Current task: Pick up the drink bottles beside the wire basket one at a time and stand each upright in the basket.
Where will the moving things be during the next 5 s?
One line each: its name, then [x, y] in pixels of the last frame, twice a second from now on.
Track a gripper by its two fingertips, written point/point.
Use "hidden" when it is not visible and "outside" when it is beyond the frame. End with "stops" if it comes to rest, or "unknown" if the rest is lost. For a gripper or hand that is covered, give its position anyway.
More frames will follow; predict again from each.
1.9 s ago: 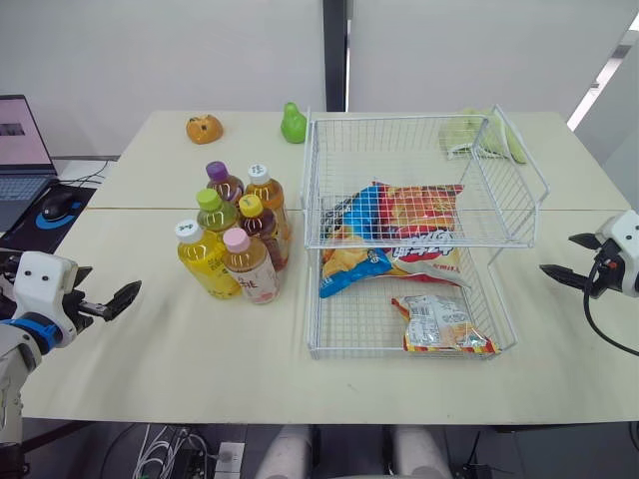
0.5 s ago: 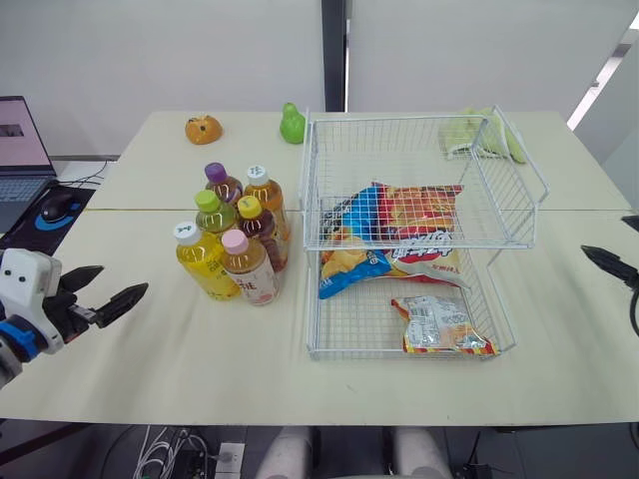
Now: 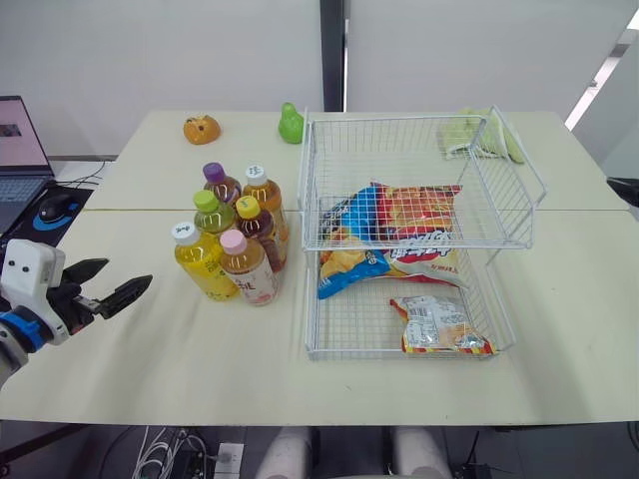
yellow drink bottle with white cap: [209, 261] [209, 261] [209, 261] [209, 261] [209, 261] [204, 264] [170, 190] [187, 131] [293, 125] [400, 119] [463, 116]
left gripper: [109, 259]/[153, 275] [100, 276]/[147, 292] [117, 247]/[166, 262] [149, 215]/[199, 228] [177, 213]/[214, 224] [183, 223]/[206, 230] [145, 130]/[165, 141] [165, 56]/[186, 72] [286, 50]/[311, 71] [408, 45]/[435, 69] [486, 41]/[515, 68]
right gripper: [637, 145]/[606, 180] [466, 150]/[471, 231] [430, 186]/[439, 263] [424, 194]/[433, 270] [423, 184]/[430, 262] [423, 180]/[430, 258] [459, 150]/[458, 228] [500, 128]/[488, 204] [534, 129]/[510, 201] [569, 130]/[533, 198] [599, 119]/[553, 184]

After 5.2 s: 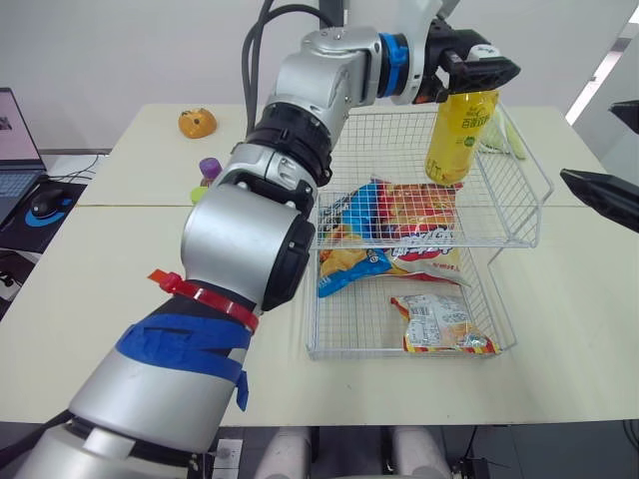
green tea bottle with green cap: [223, 228] hidden [223, 228] [223, 228] [223, 228] [223, 228] [223, 228] [223, 228] [215, 233] [148, 91] [301, 40]
left gripper: [490, 40]/[520, 69] [473, 7]/[513, 31] [356, 2]/[386, 42] [169, 91]/[207, 123] [109, 188]/[154, 204] [150, 195]/[197, 206] [181, 182]/[227, 189] [205, 179]/[237, 184] [200, 187]/[221, 192] [126, 3]/[152, 15] outside
right gripper: [609, 108]/[560, 173] [610, 104]/[559, 168] [591, 115]/[547, 184] [486, 138]/[472, 215] [428, 152]/[426, 224] [412, 167]/[414, 235] [410, 167]/[411, 235] [410, 167]/[411, 235] [415, 161]/[415, 231] [460, 131]/[452, 202] [509, 139]/[490, 201]

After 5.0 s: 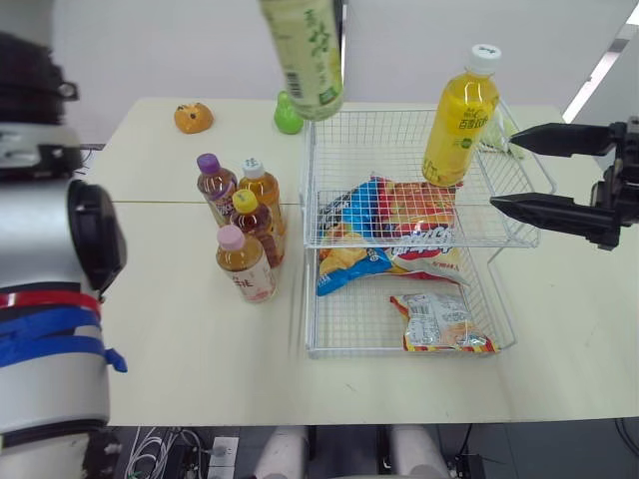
green tea bottle with green cap: [301, 40] [391, 87] [406, 105] [414, 117] stops
left gripper: outside [419, 0]/[439, 11] [434, 22]/[460, 39] [428, 22]/[459, 34] [320, 6]/[361, 20] [150, 75]/[204, 102] [44, 224]/[101, 236] [85, 198]/[139, 212] [133, 169]/[184, 184] [160, 159]/[207, 172] [184, 154]/[226, 165]
right gripper: [509, 139]/[490, 201] [543, 136]/[512, 193] [554, 132]/[518, 188] [561, 125]/[522, 183] [538, 124]/[501, 189] [492, 137]/[464, 206] [472, 149]/[452, 214] [453, 161]/[437, 229] [434, 174]/[419, 244] [430, 178]/[410, 249] [433, 176]/[410, 247]

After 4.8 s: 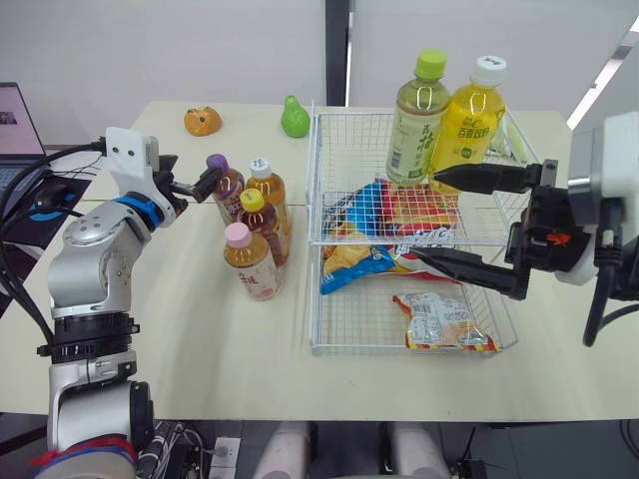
iced tea bottle with purple cap: [227, 197] [227, 197] [225, 197] [203, 150] [223, 56] [318, 53] [356, 108] [361, 113] stops
left gripper: [178, 156]/[222, 168] [195, 153]/[232, 162] [206, 153]/[235, 160] [190, 96]/[211, 105] [163, 5]/[184, 18] outside [366, 33]/[387, 52] [373, 39]/[397, 59] [355, 8]/[389, 38] [226, 10]/[260, 45] [136, 166]/[176, 197]
right gripper: [433, 176]/[410, 249] [433, 176]/[409, 244] [435, 176]/[410, 242] [467, 162]/[440, 227] [515, 142]/[487, 207] [525, 143]/[496, 207] [532, 140]/[501, 206] [539, 138]/[505, 202] [540, 137]/[506, 202] [530, 125]/[497, 197] [457, 167]/[458, 246]

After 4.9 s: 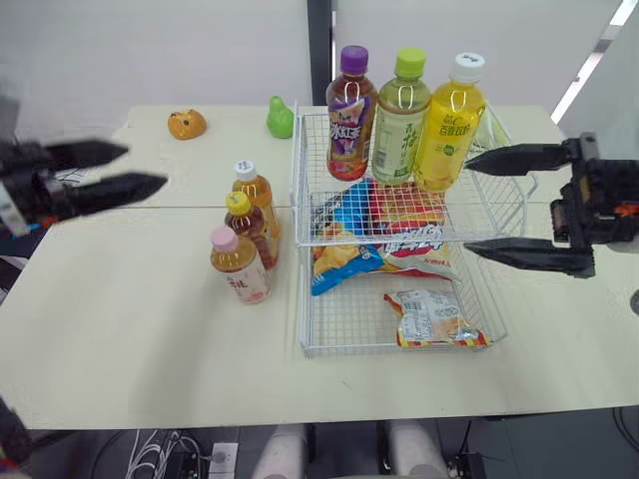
peach drink bottle with pink cap: [250, 265] [250, 265] [250, 265] [249, 265] [236, 234] [253, 180] [342, 157] [430, 134] [431, 159] [421, 164] [417, 165]
left gripper: [128, 149]/[168, 180] [167, 235]/[207, 266] [199, 223]/[244, 242] [224, 216]/[262, 225] [221, 181]/[245, 191] [246, 110]/[272, 129] [354, 72]/[381, 94] [462, 34]/[489, 59] [462, 75]/[485, 104] [466, 74]/[493, 111] [467, 73]/[494, 111]
right gripper: [463, 165]/[463, 244] [430, 178]/[439, 254] [428, 176]/[439, 253] [429, 174]/[439, 252] [441, 165]/[445, 241] [464, 153]/[458, 226] [483, 153]/[473, 224] [501, 154]/[487, 223] [515, 153]/[496, 223] stops

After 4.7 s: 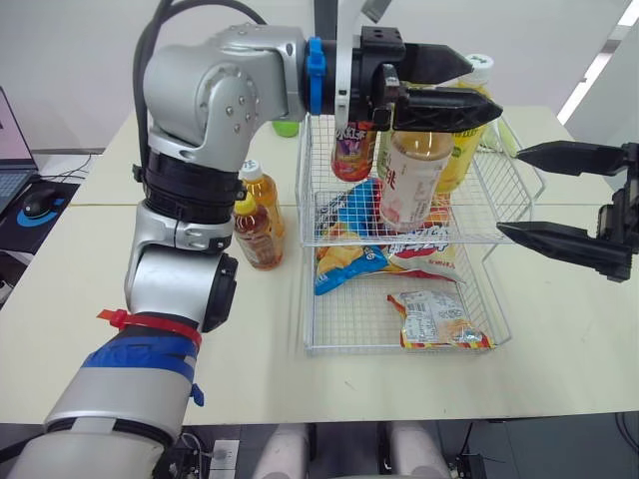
peach drink bottle with pink cap: [417, 165] [416, 166] [415, 166] [417, 167] [421, 165] [426, 161] [422, 157] [413, 153] [411, 149] [387, 144] [365, 155]
left gripper: [473, 68]/[502, 110] [463, 77]/[489, 111] [452, 86]/[475, 112] [453, 87]/[475, 113] [457, 84]/[480, 111] [462, 79]/[486, 107] [456, 76]/[481, 103] [445, 75]/[468, 99] [442, 70]/[464, 92] [418, 64]/[437, 85] [398, 79]/[414, 104]
right gripper: [516, 155]/[496, 225] [516, 154]/[495, 224] [515, 153]/[494, 224] [521, 152]/[499, 222] [527, 150]/[505, 220] [530, 149]/[508, 219] [529, 149]/[507, 219] [519, 151]/[500, 222] [506, 152]/[491, 223] [498, 149]/[486, 221] [496, 149]/[485, 220]

